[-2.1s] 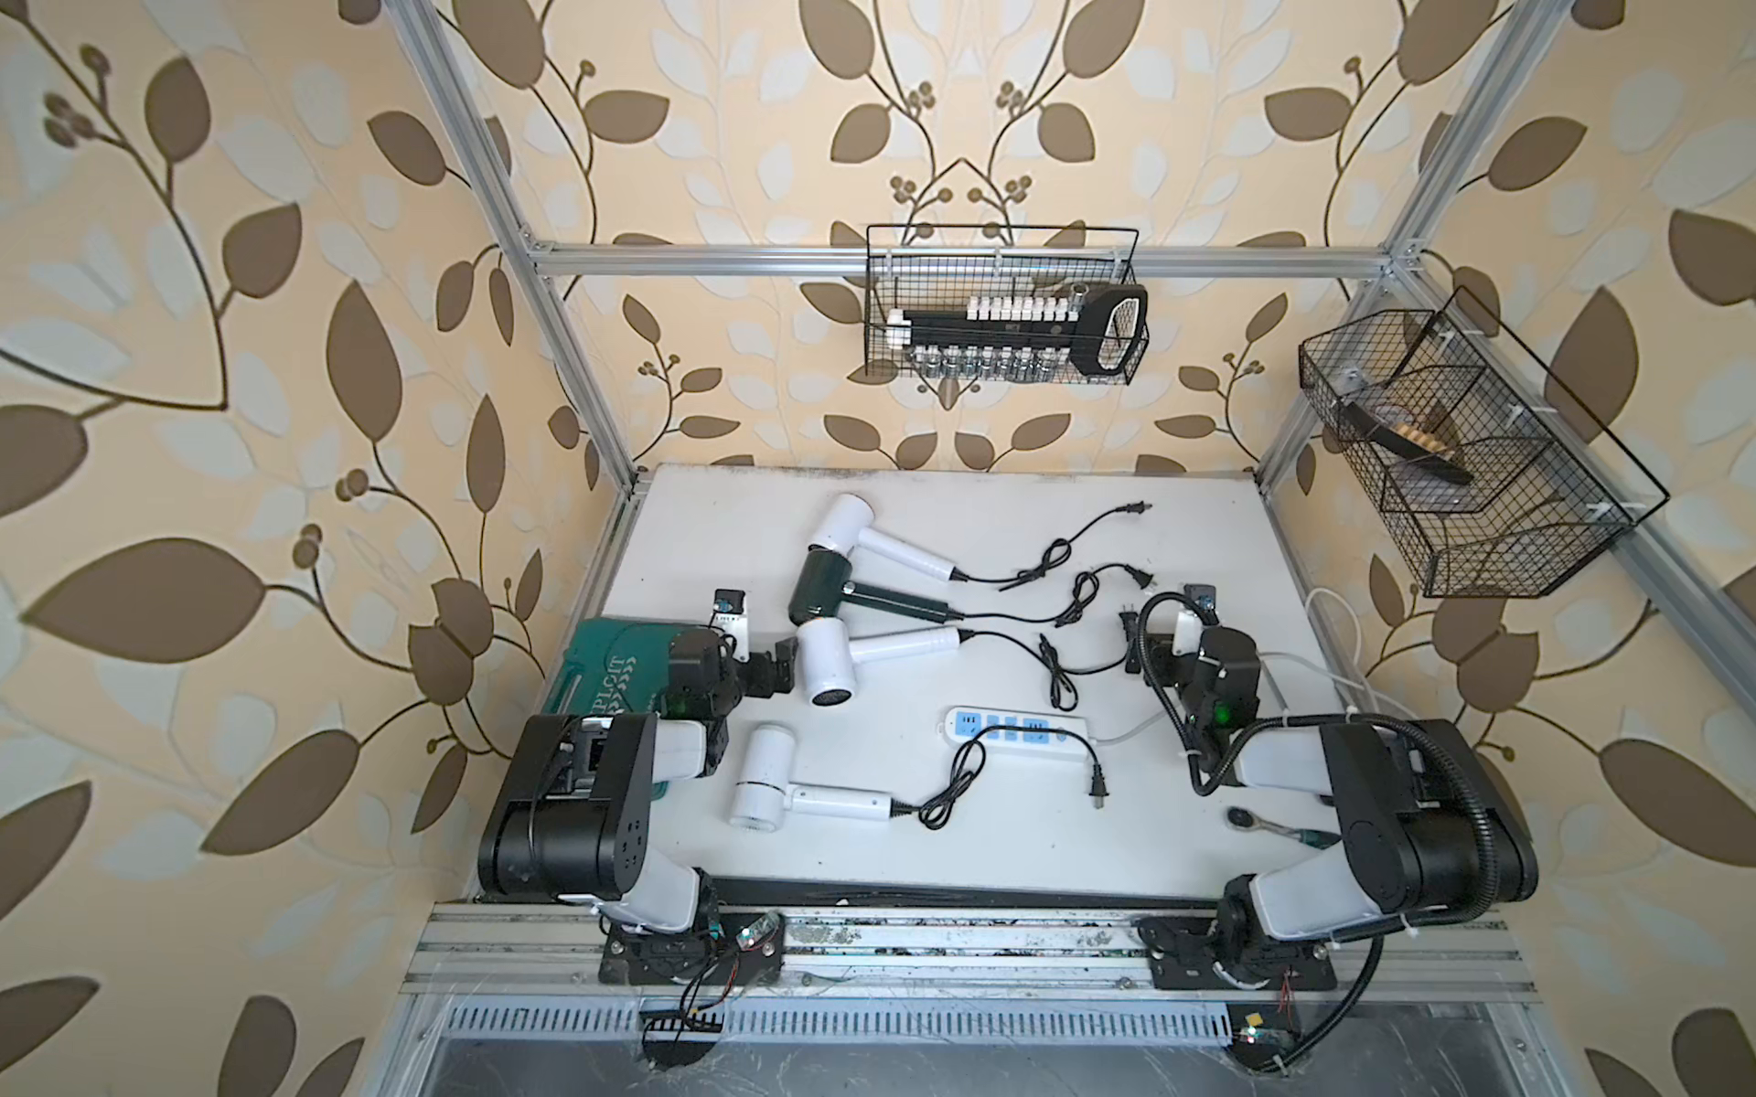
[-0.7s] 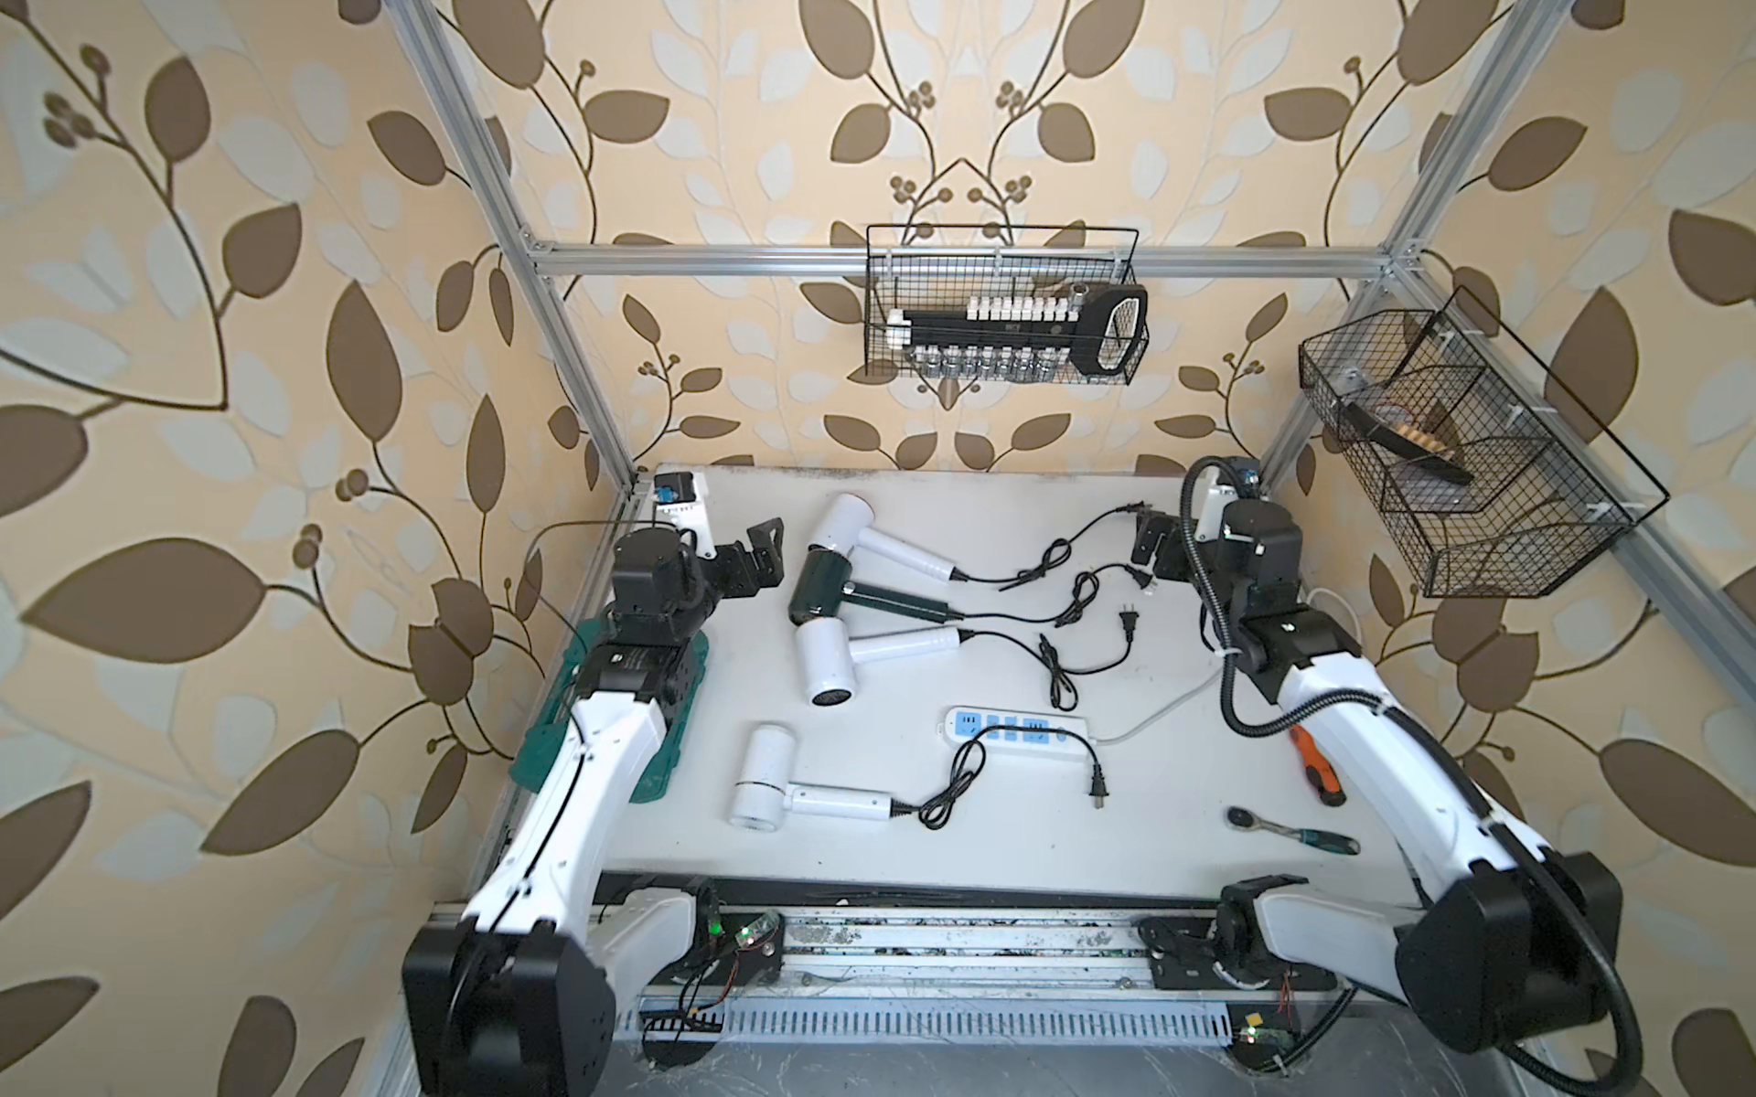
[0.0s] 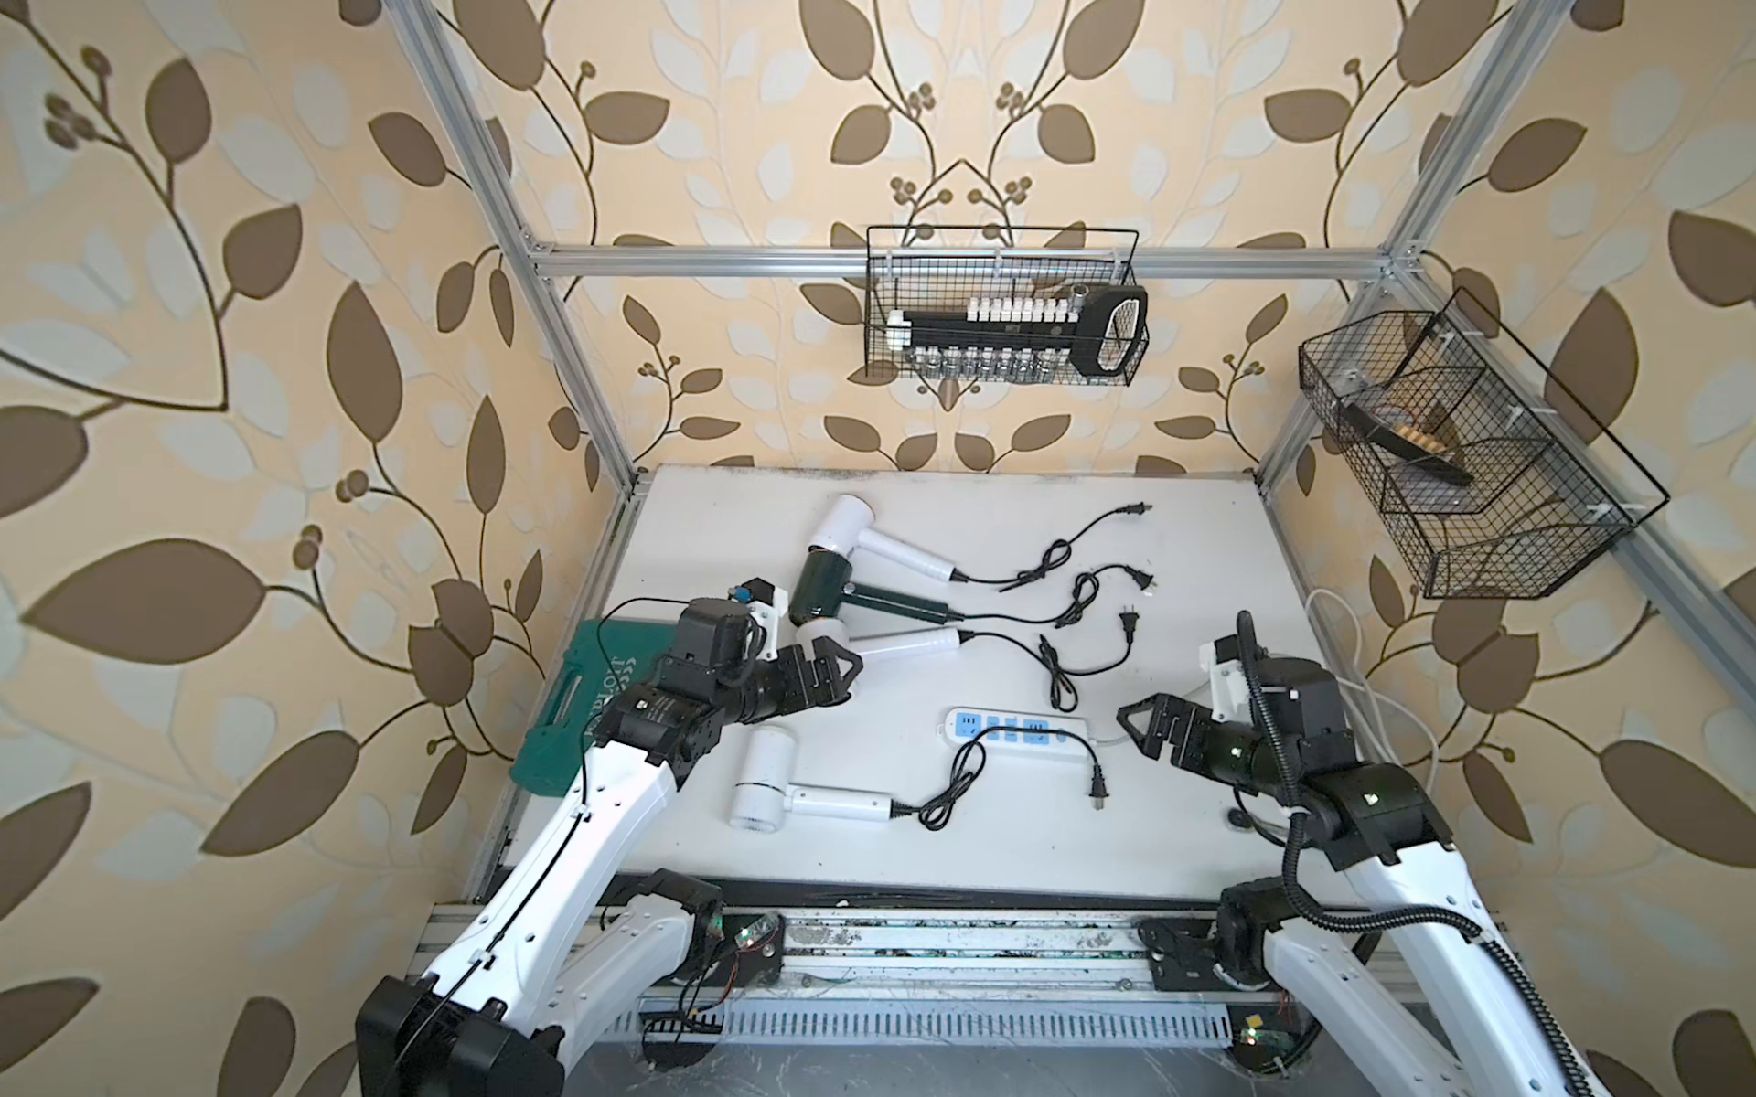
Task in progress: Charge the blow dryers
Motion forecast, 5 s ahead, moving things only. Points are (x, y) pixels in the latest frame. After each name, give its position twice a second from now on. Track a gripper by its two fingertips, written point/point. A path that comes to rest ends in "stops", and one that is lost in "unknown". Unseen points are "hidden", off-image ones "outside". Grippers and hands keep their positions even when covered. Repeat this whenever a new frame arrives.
black dryer plug: (1097, 784) (1097, 784) (1097, 784) (1097, 784) (1097, 784) (1097, 784) (1093, 786) (1089, 787) hidden hidden (991, 793)
robot's left gripper: (803, 677)/(859, 662) (848, 680)/(905, 674) (857, 696)/(914, 693) (859, 716)/(916, 711) (861, 720)/(918, 713) (862, 722)/(918, 712) (863, 722)/(919, 713) (866, 724)/(921, 714) (909, 739)/(962, 730) (942, 771)/(989, 725) (964, 756)/(984, 734)
robot's right gripper: (1120, 714)/(1177, 734) (1100, 767)/(1156, 793) (1083, 776)/(1149, 790) (1073, 782)/(1134, 788) (1085, 765)/(1115, 770) (1078, 766)/(1102, 772) (1080, 776)/(1094, 779) (1080, 778)/(1088, 780) (1013, 784)/(1024, 781) (987, 785)/(997, 781) (975, 790)/(985, 786)

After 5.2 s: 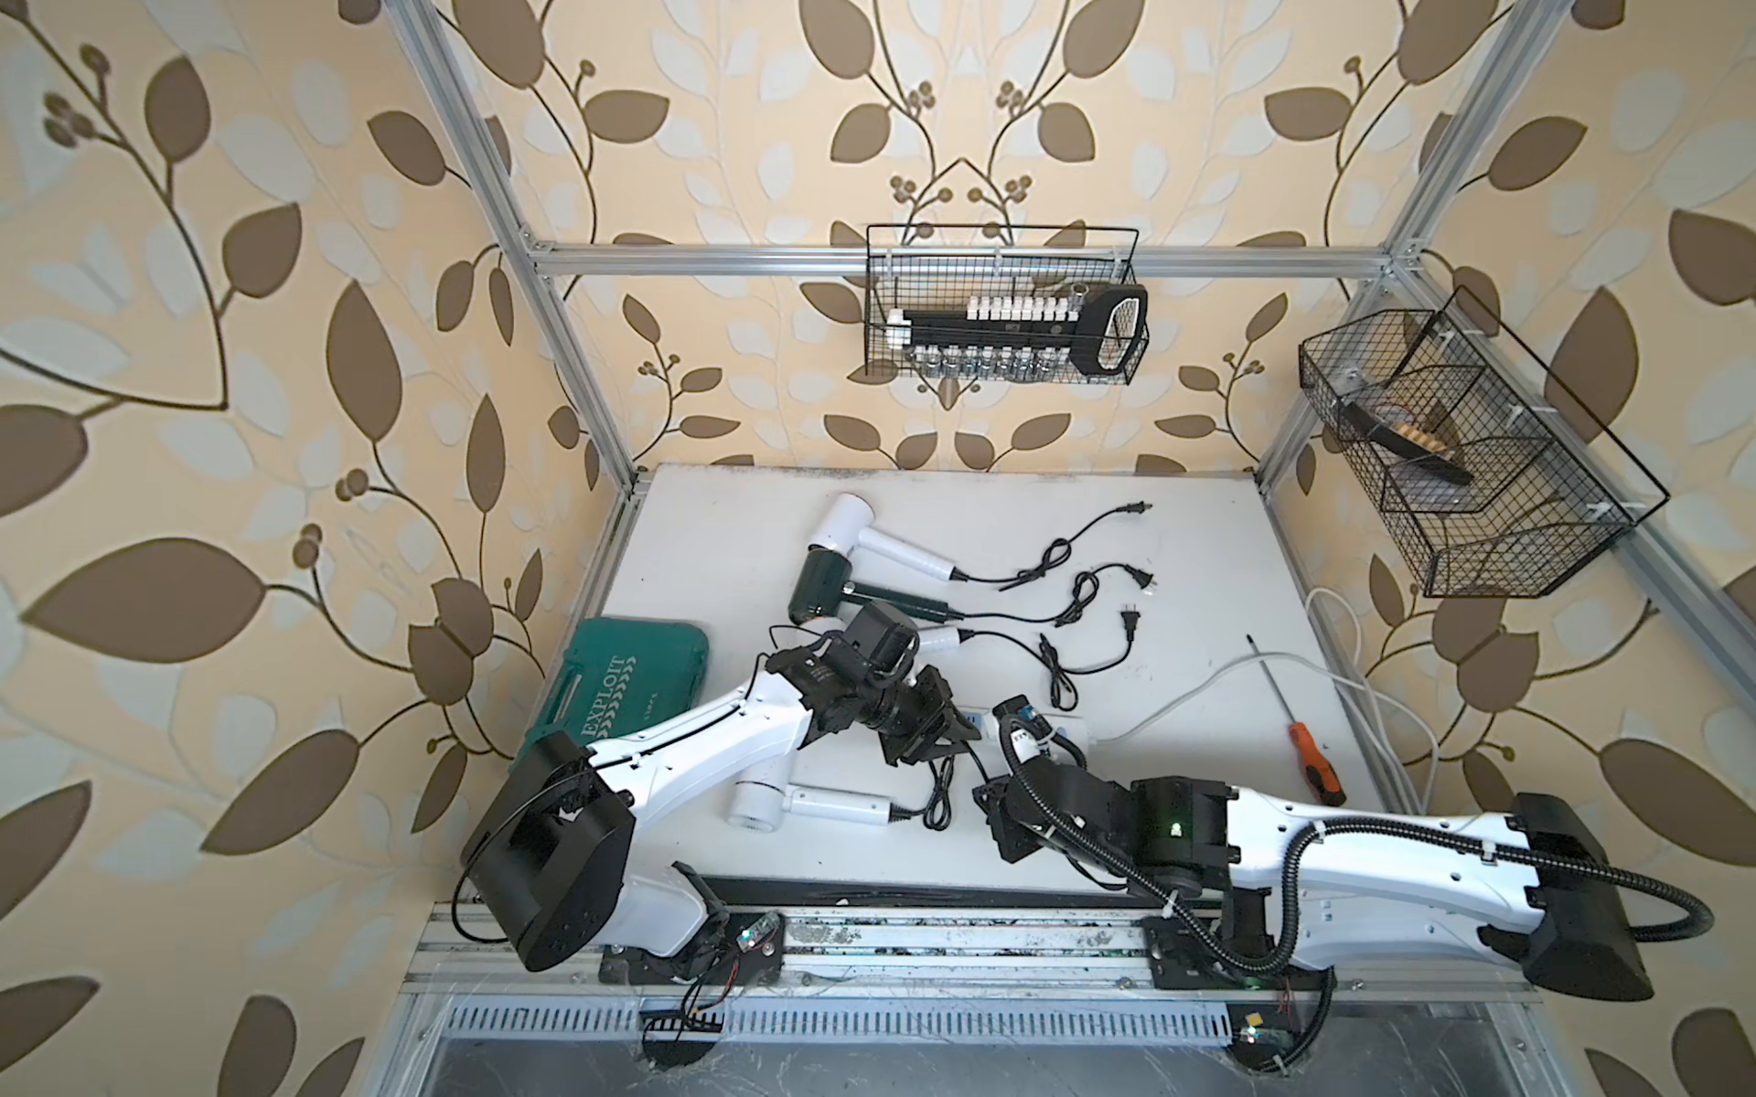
black dryer plug: (991, 793) (979, 787) (971, 787) (964, 790) (958, 793) (955, 798) hidden hidden hidden hidden hidden
robot's left gripper: (970, 744)/(979, 735) (977, 729)/(978, 728) (974, 732)/(975, 732) (969, 737)/(970, 737) (961, 738)/(962, 738) (958, 744)/(960, 743) (939, 756)/(941, 755) (953, 742)/(954, 741) stops
robot's right gripper: (976, 794)/(986, 790) (972, 810)/(1016, 782) (966, 801)/(1011, 768) (962, 795)/(1010, 765) (961, 790)/(1011, 762) (959, 787)/(994, 767) (937, 789)/(965, 776) (931, 804)/(960, 791) (941, 794)/(968, 784) stops

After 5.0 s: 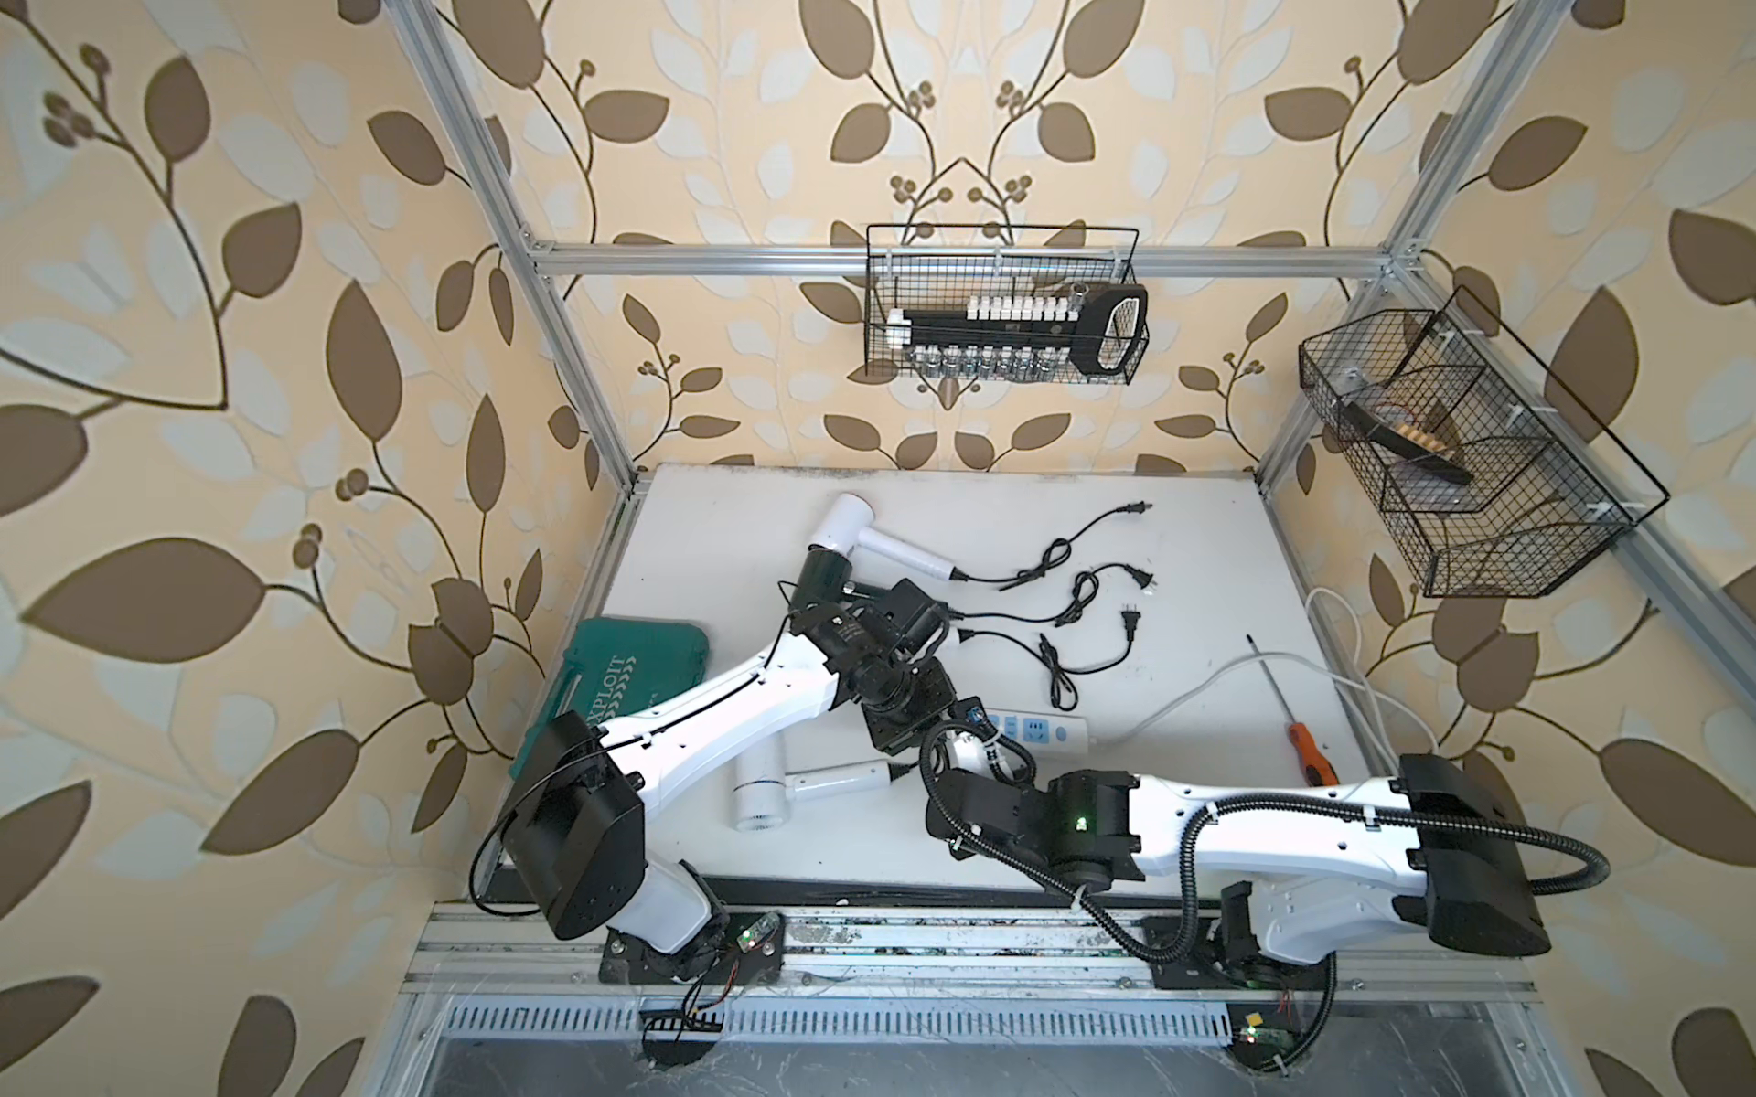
robot's left gripper: (950, 737)/(951, 737) (958, 740)/(959, 740) (956, 744)/(957, 743) (958, 741)/(960, 740) (959, 740)/(961, 739) (960, 742)/(962, 741) (961, 741)/(962, 740) (906, 740)/(970, 714) (835, 730)/(904, 703) (832, 709)/(903, 700) (794, 726)/(866, 726)
robot's right gripper: (944, 792)/(965, 785) (942, 790)/(969, 780) (946, 781)/(973, 773) (952, 787)/(976, 780) (954, 781)/(969, 777) (958, 781)/(976, 777) (962, 777)/(970, 775) (978, 763)/(985, 762) (984, 709)/(989, 708) (963, 713)/(969, 713) (959, 692)/(965, 691)

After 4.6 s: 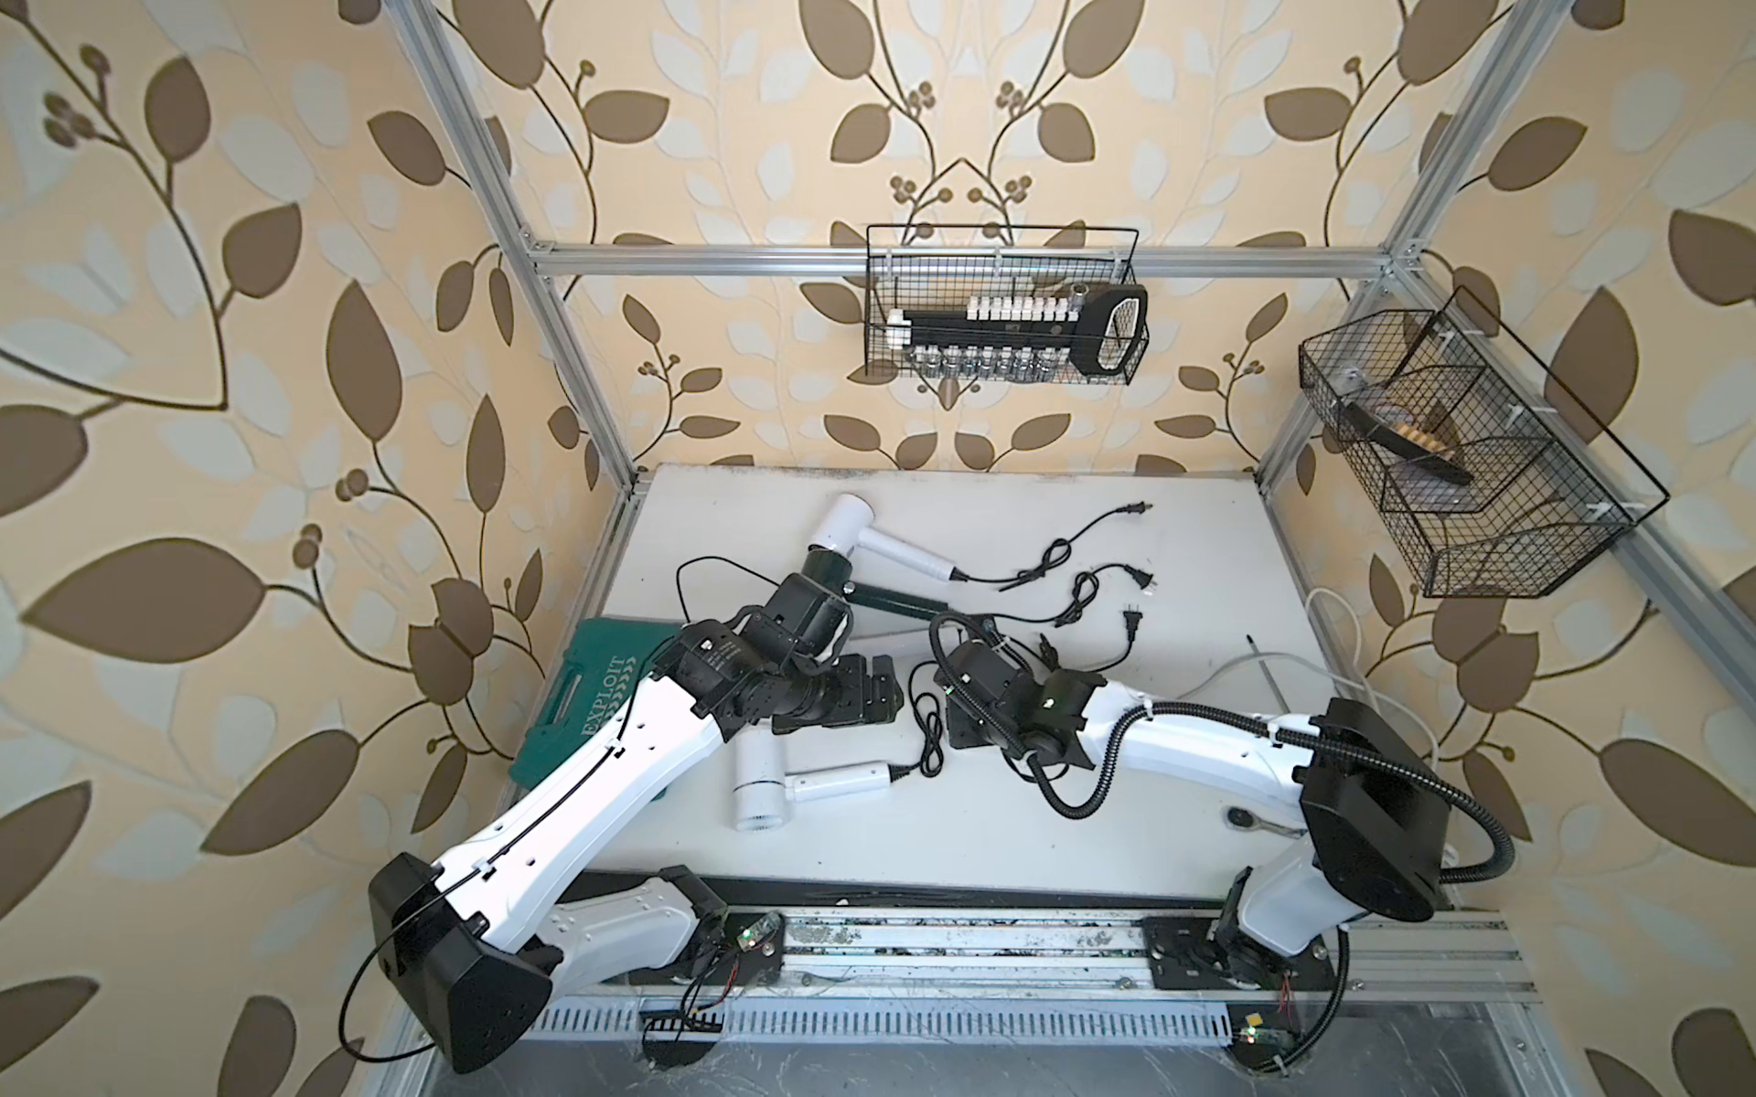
robot's left gripper: (831, 706)/(902, 700) (792, 725)/(863, 726) (806, 742)/(877, 746) stops

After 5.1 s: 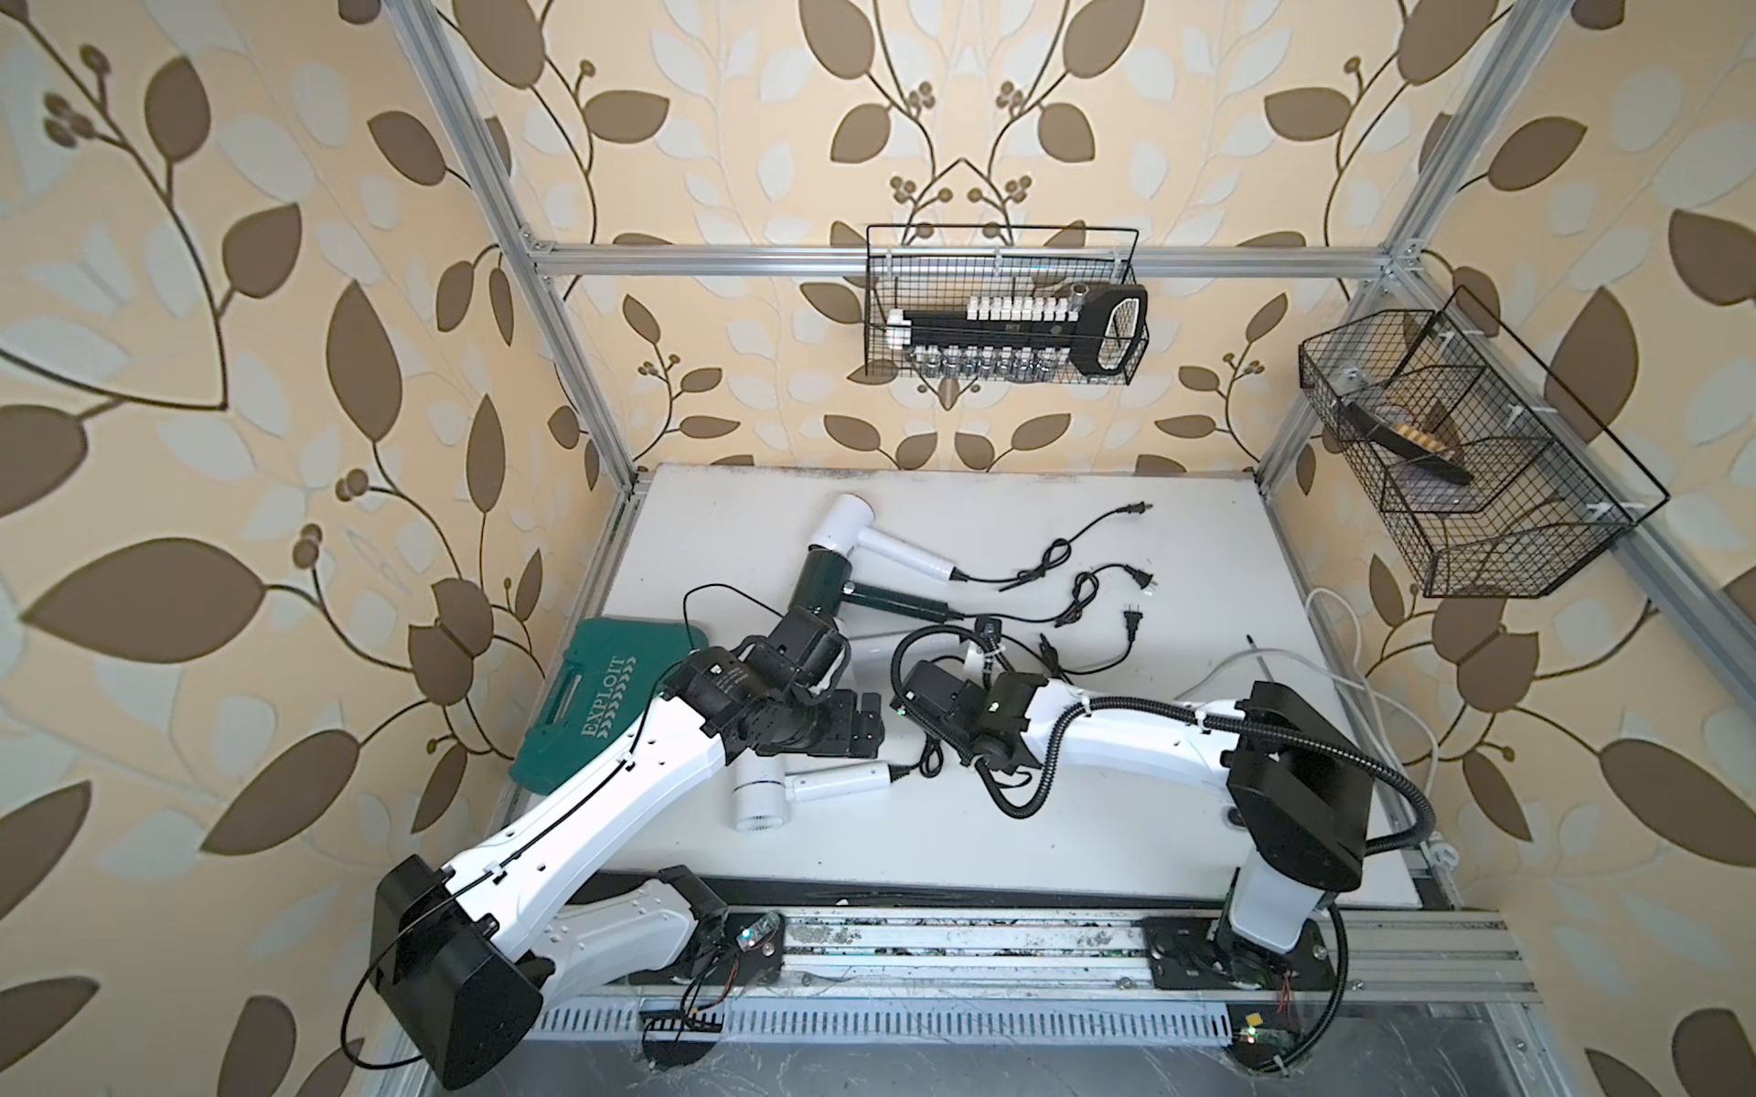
robot's right gripper: (972, 698)/(978, 699) (972, 697)/(977, 698) (975, 699)/(980, 700) (972, 712)/(977, 713) (973, 713)/(979, 714) (975, 709)/(981, 711) (975, 723)/(980, 724) (986, 701)/(992, 703) (978, 719)/(983, 721) (981, 707)/(991, 710) (974, 722)/(1006, 729)

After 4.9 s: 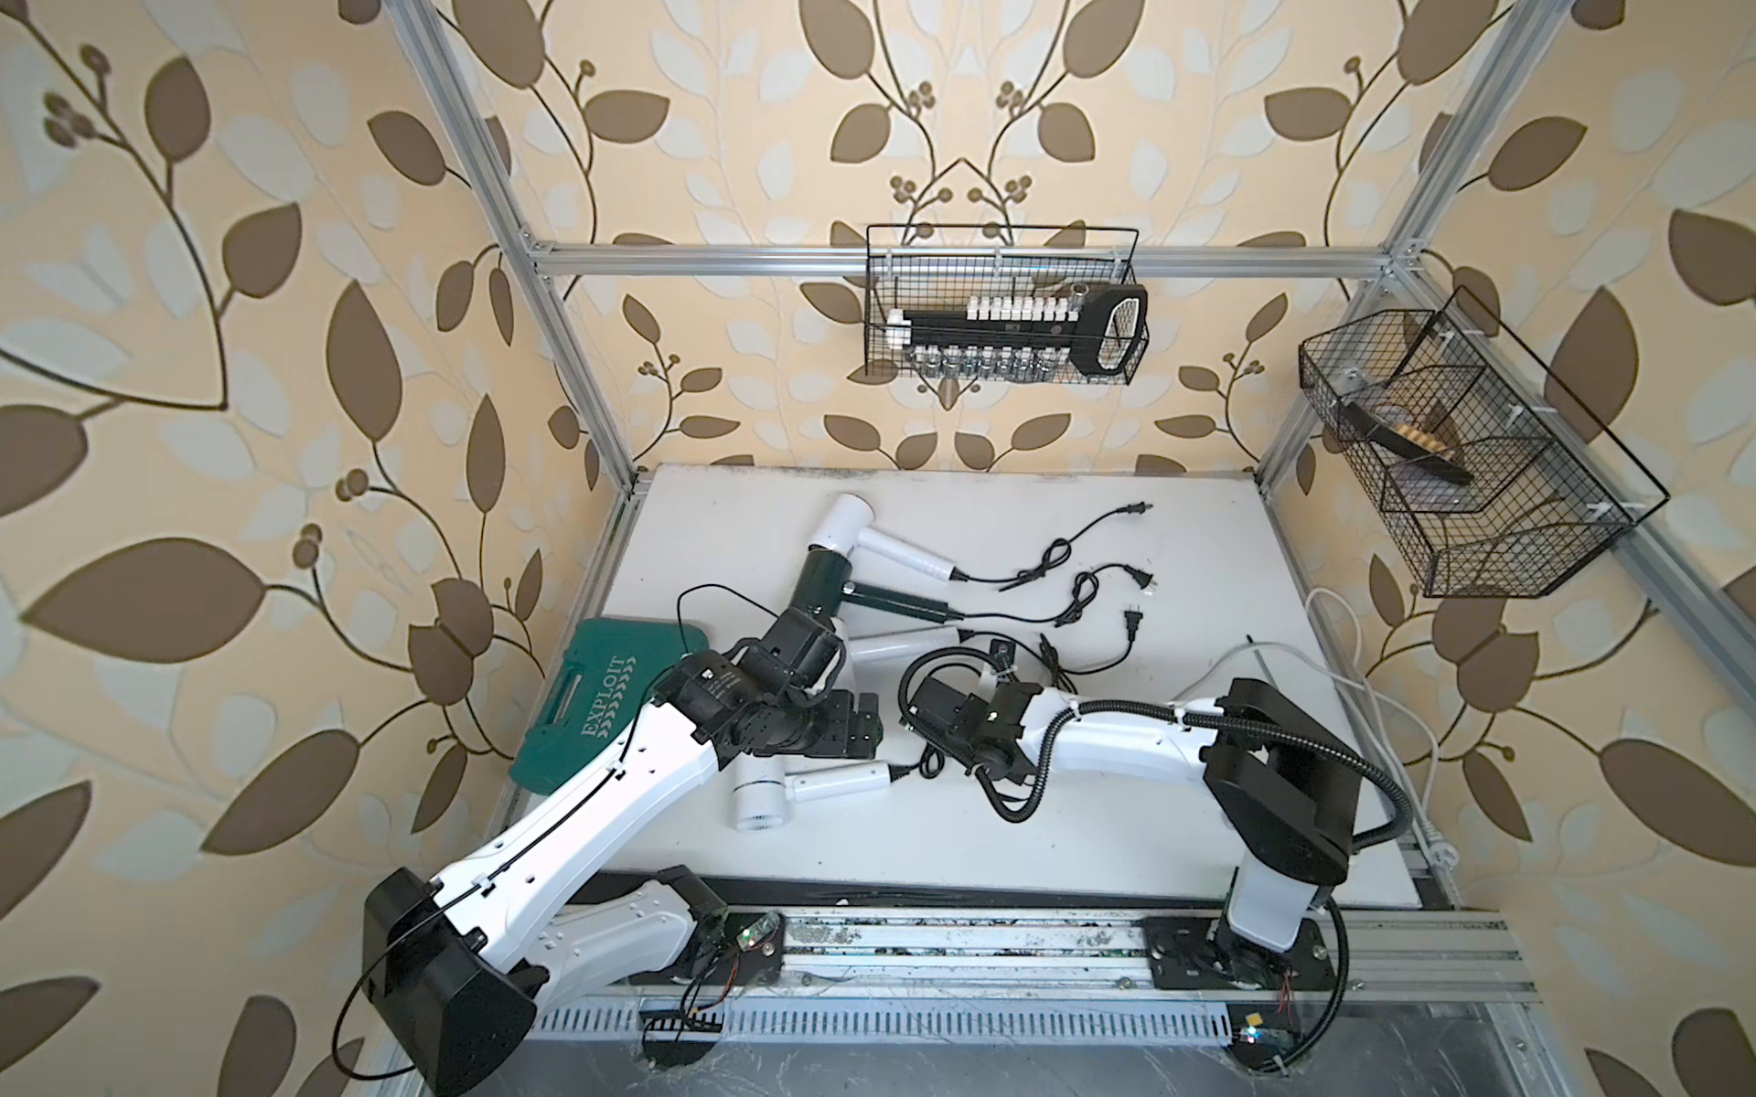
black dryer plug: (1131, 623) (1131, 623) (1131, 623) (1131, 623) (1131, 623) (1131, 623) (1131, 623) (1131, 623) (1122, 623) (1092, 631) (1081, 644)
robot's left gripper: (810, 732)/(881, 735) (810, 730)/(880, 733) (812, 726)/(883, 727) (957, 641)/(1021, 655) (1035, 619)/(1085, 649) (1062, 637)/(1091, 677) (1081, 646)/(1098, 690) (1075, 669)/(1084, 690) (1070, 674)/(1070, 675) (1065, 657)/(1065, 657) (1060, 650)/(1061, 651)
robot's right gripper: (974, 722)/(1006, 729) (948, 719)/(1011, 724) (1042, 693)/(1107, 709) (1118, 699)/(1178, 728) (1141, 706)/(1191, 746) (1142, 699)/(1191, 737) (1148, 708)/(1196, 744) (1151, 713)/(1196, 748) (1150, 723)/(1195, 758) (1145, 729)/(1191, 760) (1083, 724)/(1139, 729)

